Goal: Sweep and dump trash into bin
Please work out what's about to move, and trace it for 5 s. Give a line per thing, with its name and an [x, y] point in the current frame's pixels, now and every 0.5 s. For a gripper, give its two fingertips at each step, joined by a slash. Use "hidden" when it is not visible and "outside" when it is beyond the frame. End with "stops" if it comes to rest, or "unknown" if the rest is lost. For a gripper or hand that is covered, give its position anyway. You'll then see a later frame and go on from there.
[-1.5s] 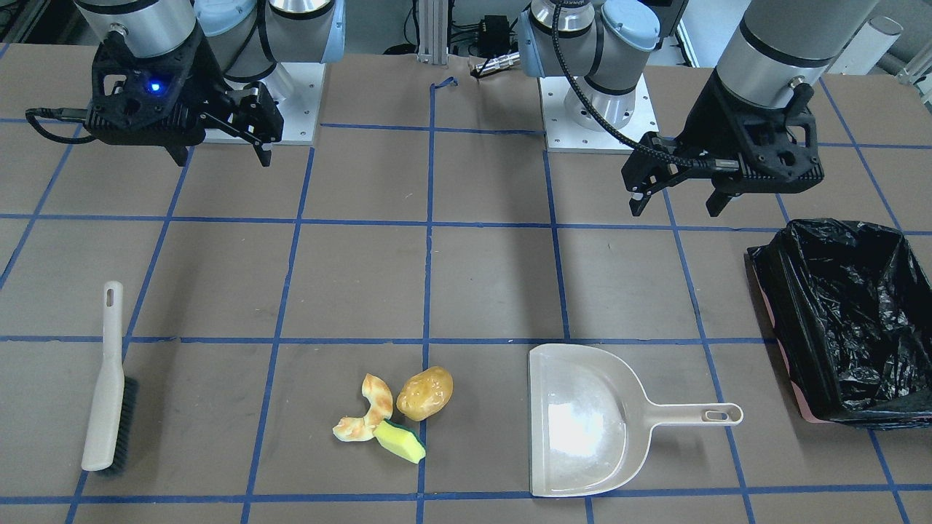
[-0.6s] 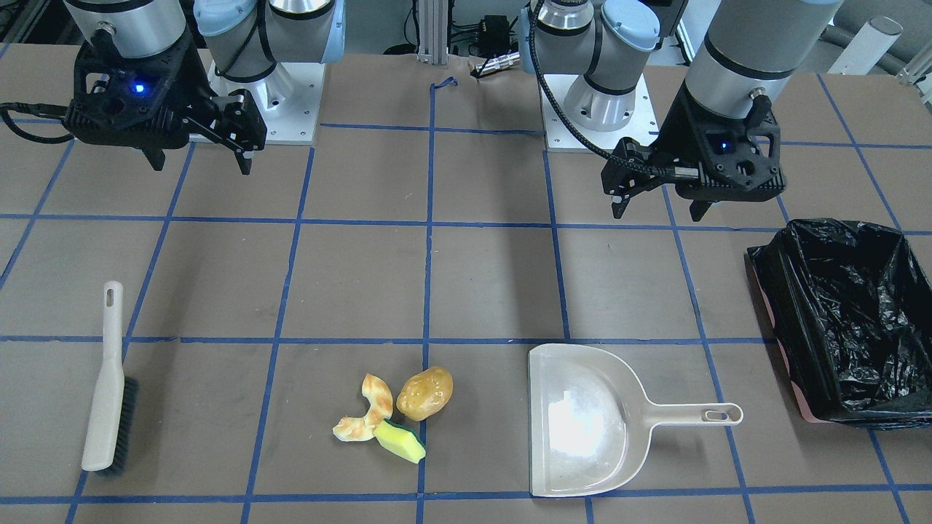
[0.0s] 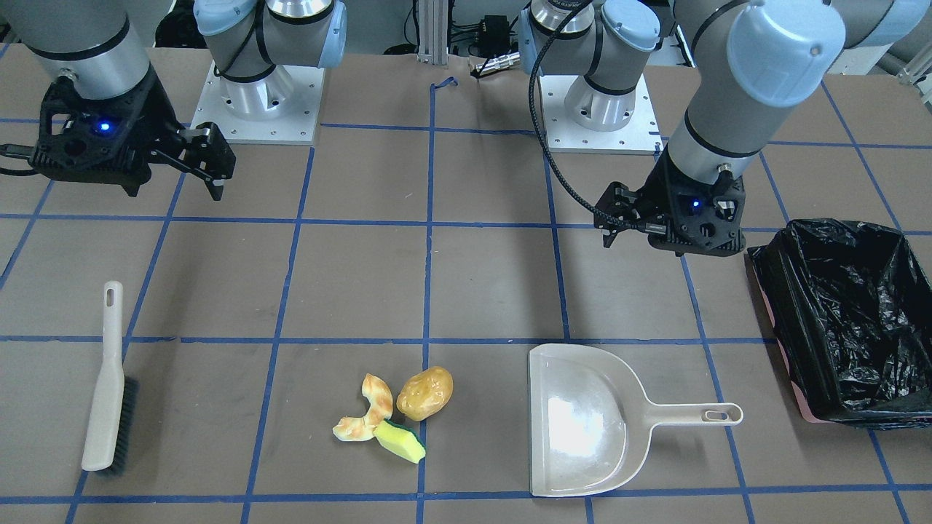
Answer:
white hand brush: [108, 386] [108, 386] [108, 386] [108, 386] [112, 384] [116, 383] [135, 385] [160, 388] [197, 386] [261, 373] [290, 369]
robot's left gripper: [671, 253]/[606, 244] [668, 310]/[608, 289] [708, 372]/[661, 326] [702, 405]/[681, 348] [698, 428]/[686, 370] [708, 441]/[693, 383] [707, 443]/[693, 388] [700, 433]/[694, 411] [700, 436]/[694, 415] [703, 431]/[699, 409] [697, 429]/[693, 407]
robot's right gripper: [217, 198]/[140, 194] [166, 241]/[94, 241] [124, 292]/[57, 300] [134, 321]/[73, 335] [143, 323]/[91, 337] [130, 329]/[105, 336] [125, 332]/[108, 336] [157, 335]/[138, 338] [220, 330]/[202, 331] [284, 314]/[267, 313] [317, 304]/[301, 304]

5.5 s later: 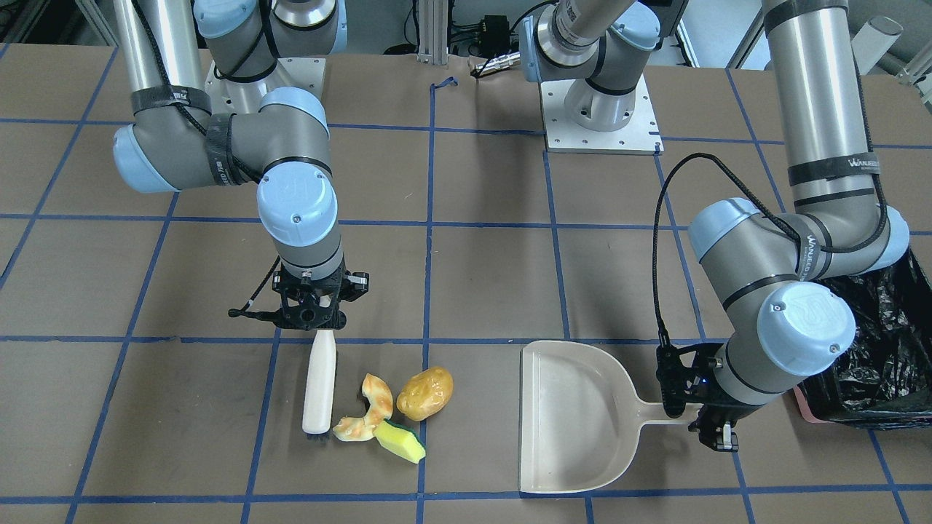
white hand brush: [320, 365] [347, 365] [374, 365] [395, 359] [417, 360] [437, 362] [455, 361] [472, 360] [495, 354] [522, 343] [507, 358]
brown potato: [425, 393] [436, 390] [448, 386] [459, 383] [477, 379] [492, 373] [504, 367] [516, 361] [537, 360] [564, 364] [575, 365]
curved croissant: [367, 412] [385, 409] [403, 407] [420, 402] [442, 404] [463, 406] [479, 407] [496, 407] [516, 409] [539, 412] [548, 413]
yellow sponge piece: [399, 441] [418, 439] [437, 437] [449, 439] [460, 447] [468, 452] [473, 454] [478, 456] stops
robot's right gripper: [338, 303]/[322, 303] [366, 306]/[351, 305] [394, 307]/[378, 306] [412, 302]/[397, 300] [437, 302]/[422, 300] [457, 306]/[443, 304] [474, 301]/[460, 299] [498, 305]/[484, 302] [515, 305]/[501, 302] [547, 293]/[532, 291] [544, 283]/[529, 281]

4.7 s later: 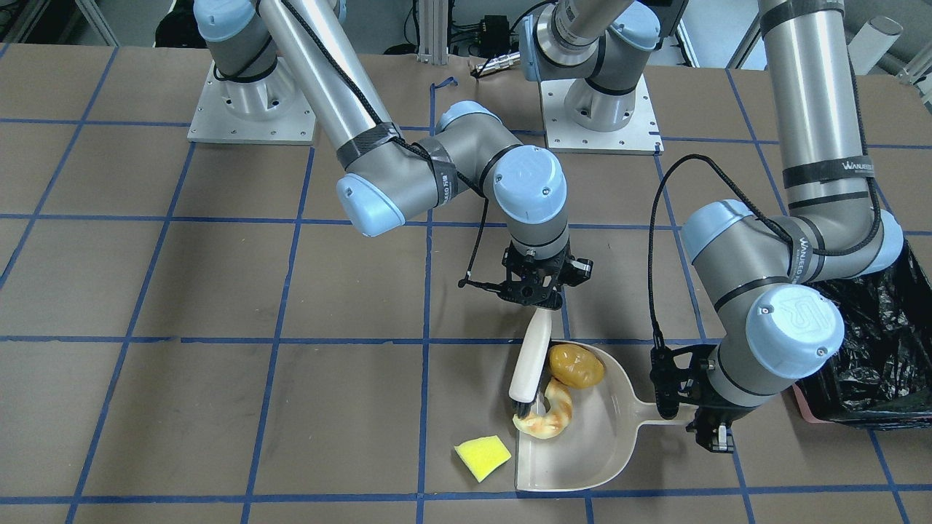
white hand brush: [533, 339] [490, 370] [446, 400] [433, 415] [448, 415] [464, 414] [490, 393] [515, 371] [504, 364] [462, 370] [365, 380]
curved croissant: [548, 413] [548, 413] [548, 413] [547, 413] [547, 413] [546, 413] [550, 413] [554, 413] [555, 414] [554, 416] [573, 408]
yellow sponge piece: [482, 457] [482, 457] [482, 457] [485, 456] [490, 454] [496, 453] [519, 454] [541, 456] [552, 459] [553, 463] [577, 457]
robot's right gripper: [557, 286]/[542, 283] [523, 285]/[508, 283] [450, 323]/[434, 324] [421, 366]/[405, 367] [442, 362]/[426, 362] [471, 345]/[455, 345] [505, 321]/[490, 320] [530, 305]/[515, 304] [544, 293]/[530, 292] [508, 293]/[492, 292] [389, 314]/[372, 312]

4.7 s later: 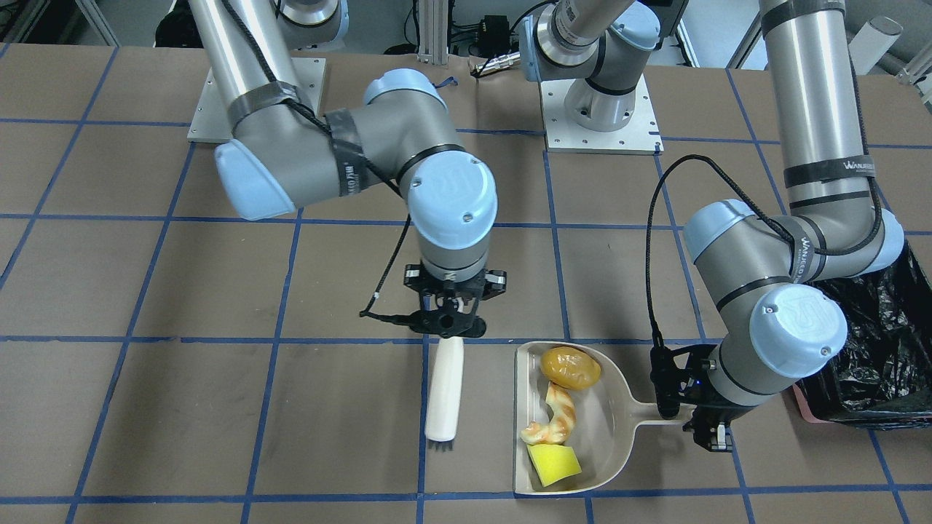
white hand brush: [446, 373] [313, 385] [181, 398] [81, 406] [84, 402] [88, 397] [92, 395] [97, 393] stops
white dustpan: [594, 416] [622, 402] [650, 387] [694, 367] [788, 329] [882, 292] [913, 280] [923, 276] [930, 276] [928, 283] [922, 288]
brown potato: [571, 367] [601, 350] [631, 333] [677, 312] [776, 280] [874, 247] [900, 237] [902, 234] [889, 241] [843, 269] [843, 271]
curved croissant: [553, 416] [586, 402] [619, 388] [667, 368] [767, 331] [867, 293] [902, 283] [917, 282] [908, 293] [846, 330] [846, 330]
yellow sponge piece: [553, 464] [592, 453] [630, 441] [684, 422] [786, 380] [888, 338] hidden hidden hidden [888, 313] [884, 323]
robot's left gripper: [685, 429]/[681, 408] [677, 432]/[672, 410] [708, 415]/[701, 393] [792, 358]/[783, 335] [899, 306]/[887, 286] outside outside outside outside outside outside
robot's right gripper: [467, 298]/[450, 297] [332, 326]/[314, 324] [189, 347]/[171, 345] [117, 343]/[99, 342] [114, 333]/[97, 333] [118, 341]/[102, 341] [124, 339]/[107, 338] [124, 341]/[104, 340] [128, 339]/[74, 338] [169, 295]/[98, 301] [230, 204]/[152, 211]

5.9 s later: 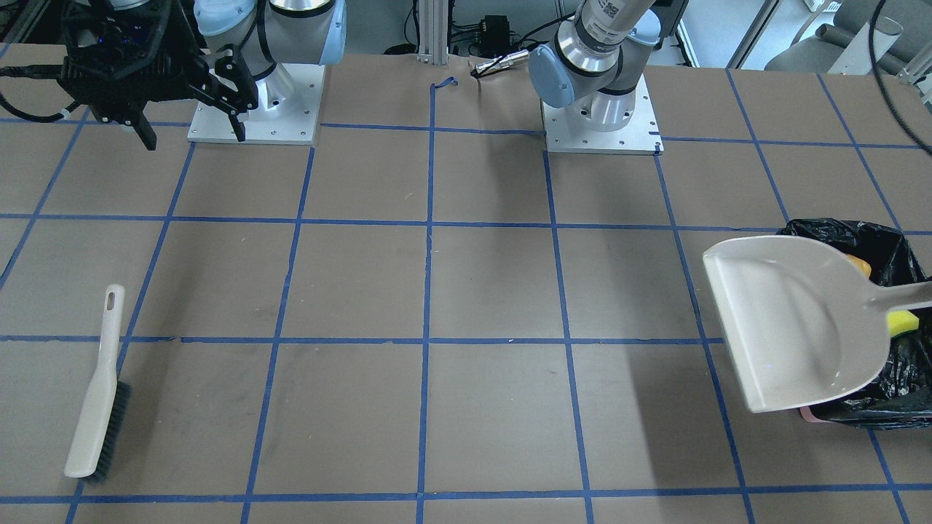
white dustpan: [815, 317] [730, 377] [660, 421] [625, 430] [616, 426] [607, 423] stops
robot's left gripper: outside/[929, 290] [827, 387]/[817, 365] [760, 430]/[754, 408] [713, 445]/[709, 423] [696, 440]/[692, 418] [698, 438]/[694, 416] [696, 437]/[692, 415] [704, 445]/[693, 400] [726, 420]/[700, 358] [753, 340]/[695, 286] [669, 276]/[597, 256]
robot's right gripper: [241, 138]/[159, 146] [241, 189]/[161, 197] [238, 214]/[158, 222] [238, 218]/[159, 225] [239, 219]/[160, 226] [237, 226]/[157, 233] [243, 216]/[165, 224] [266, 208]/[189, 218] stops

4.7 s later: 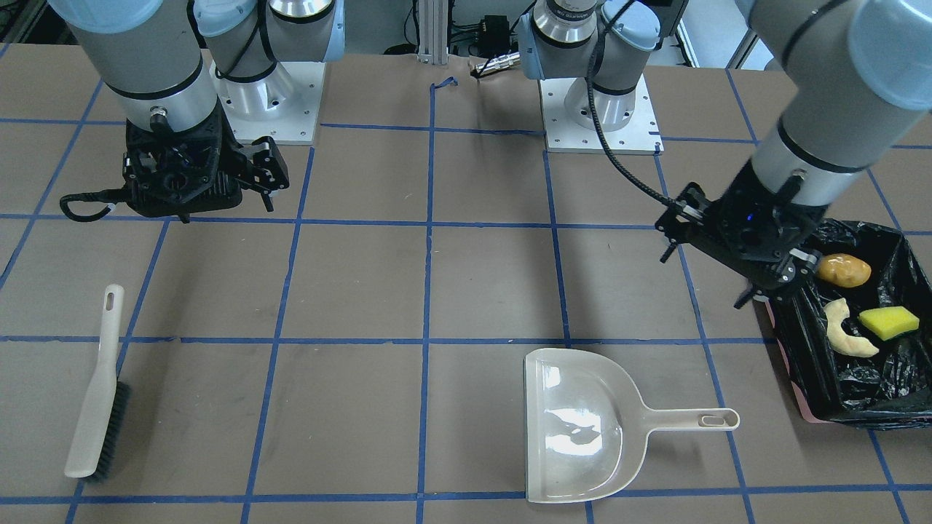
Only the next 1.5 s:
robot's left gripper: [733, 307]/[667, 264] [649, 256]/[577, 251] [661, 199]/[593, 208] [682, 202]/[616, 211]

